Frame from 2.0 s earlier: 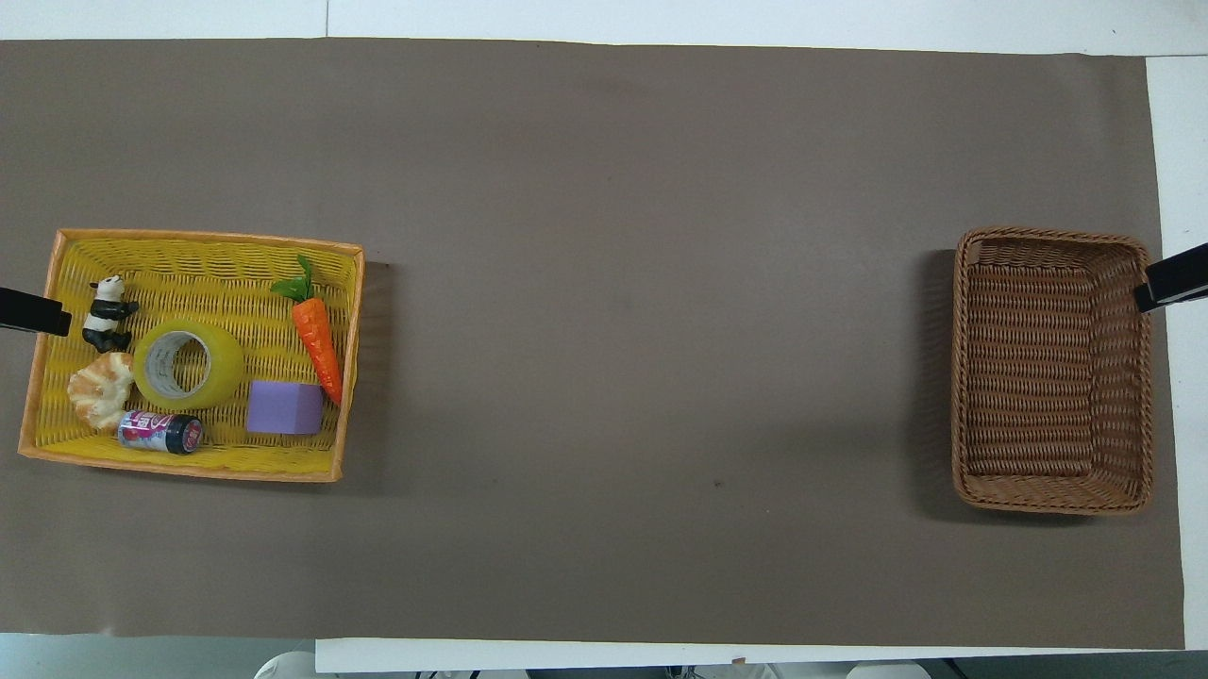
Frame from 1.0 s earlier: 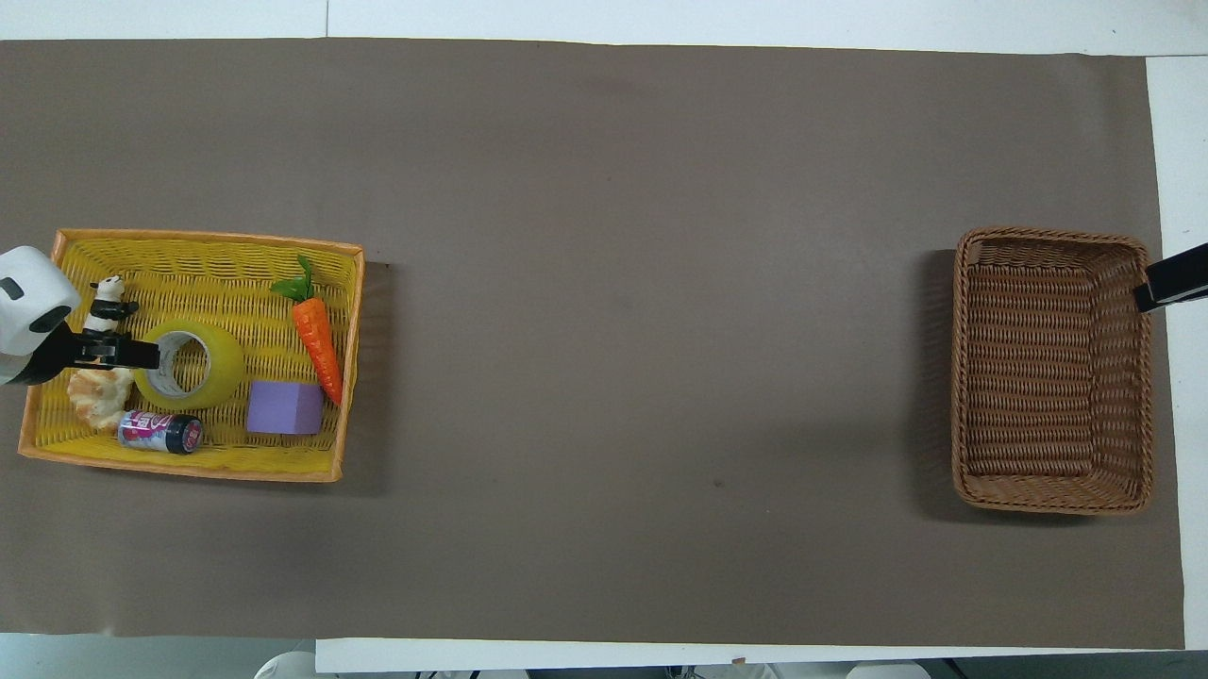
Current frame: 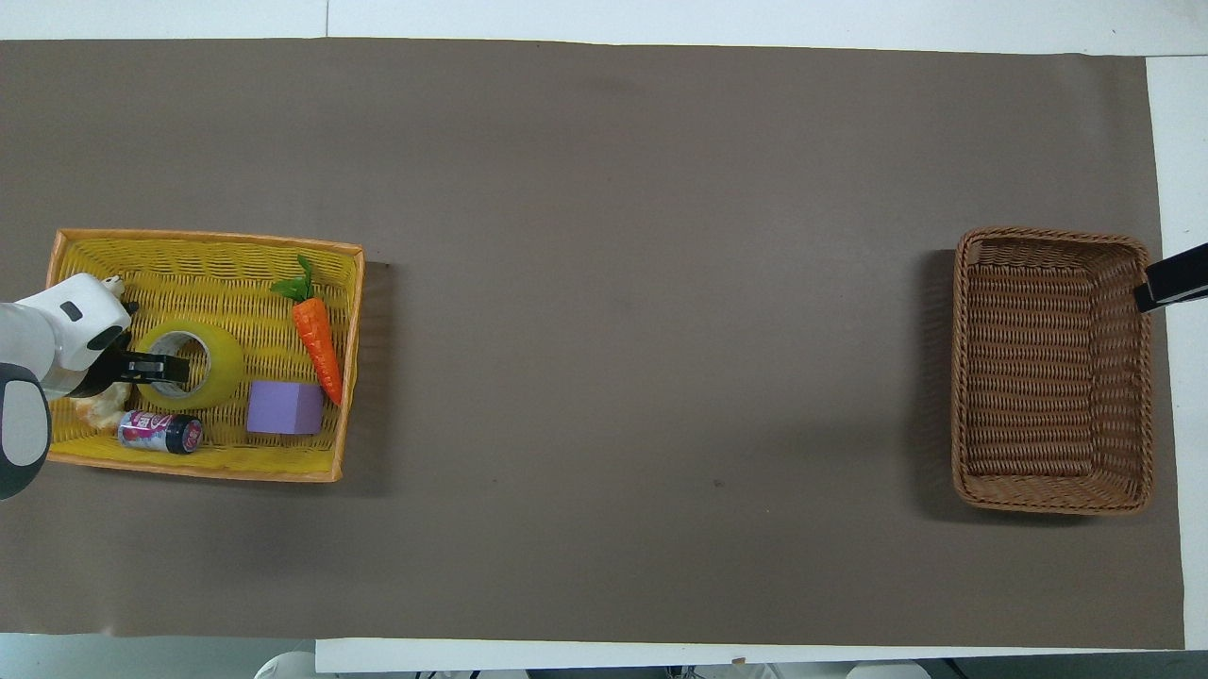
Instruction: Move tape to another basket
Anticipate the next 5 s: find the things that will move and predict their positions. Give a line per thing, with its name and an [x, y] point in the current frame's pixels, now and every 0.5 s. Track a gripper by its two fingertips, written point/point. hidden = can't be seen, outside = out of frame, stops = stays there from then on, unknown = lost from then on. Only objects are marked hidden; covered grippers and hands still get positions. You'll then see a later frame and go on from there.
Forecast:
yellow tape roll: [189, 364] [189, 364] [189, 364] [194, 375] [171, 355] [306, 305] [432, 294] [456, 295] stops
robot's left gripper: [179, 372]/[127, 371] [185, 372]/[136, 371] [184, 377]/[137, 376] [173, 384]/[150, 384] [140, 370]/[122, 370] [256, 309]/[237, 313] [424, 312]/[406, 317] stops
robot's right gripper: outside/[1144, 299] outside/[1144, 299] outside/[1144, 299] outside/[1144, 299] outside/[1144, 299] outside/[1144, 299] outside/[1144, 299] [1174, 315]/[1078, 329] [910, 254]/[862, 243] [648, 268]/[608, 236] [534, 302]/[495, 263]

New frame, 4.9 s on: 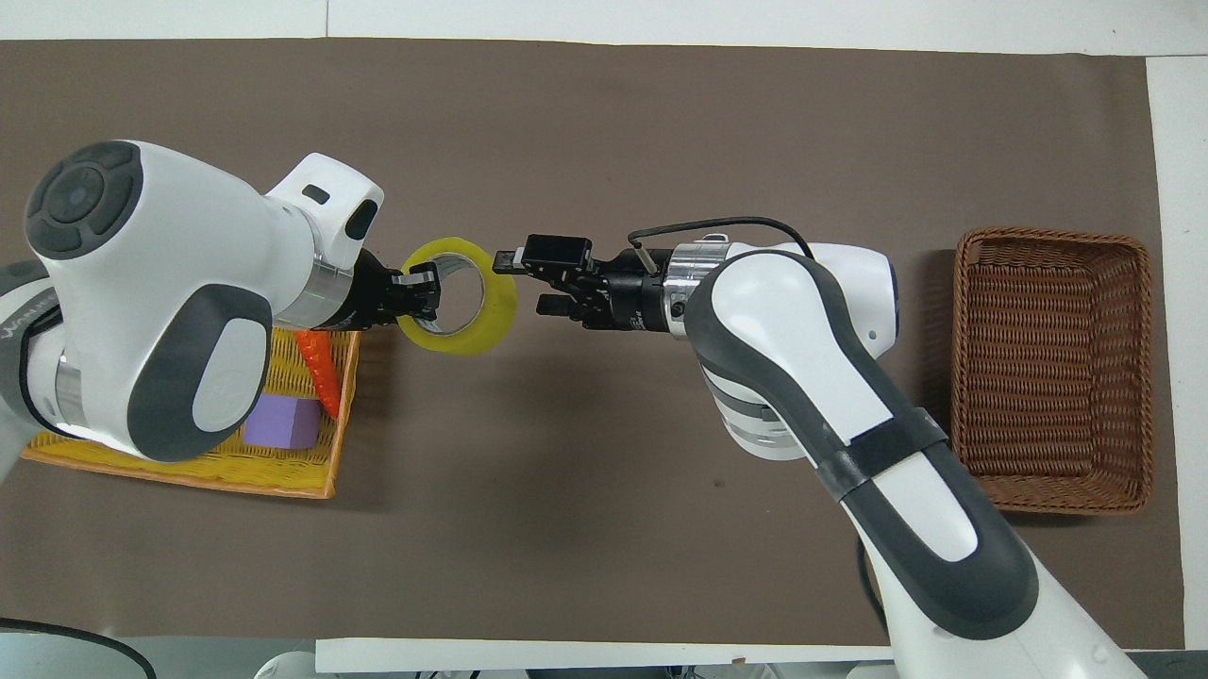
yellow tape roll: [457, 296] [452, 291] [449, 292] [447, 296] [511, 275] [738, 264] [1024, 327] [1050, 360] [1035, 378] [1042, 370] [1042, 370]
robot's left gripper: [426, 309]/[409, 314] [420, 304]/[403, 310] [420, 305]/[403, 311] [423, 302]/[398, 310] [304, 230]/[223, 266] [128, 267]/[40, 283] [120, 267]/[30, 285] [104, 280]/[5, 292] [108, 280]/[9, 291] [107, 281]/[7, 292] [100, 282]/outside
robot's right gripper: [538, 301]/[498, 263] [512, 313]/[471, 276] [499, 303]/[471, 281] [496, 307]/[468, 288] [519, 307]/[491, 293] [769, 280]/[750, 269] [1063, 349]/[1059, 342] [1082, 381]/[1083, 379] [1062, 393]/[1062, 396] [1139, 330]/[1109, 354] [1194, 305]/[1118, 318]

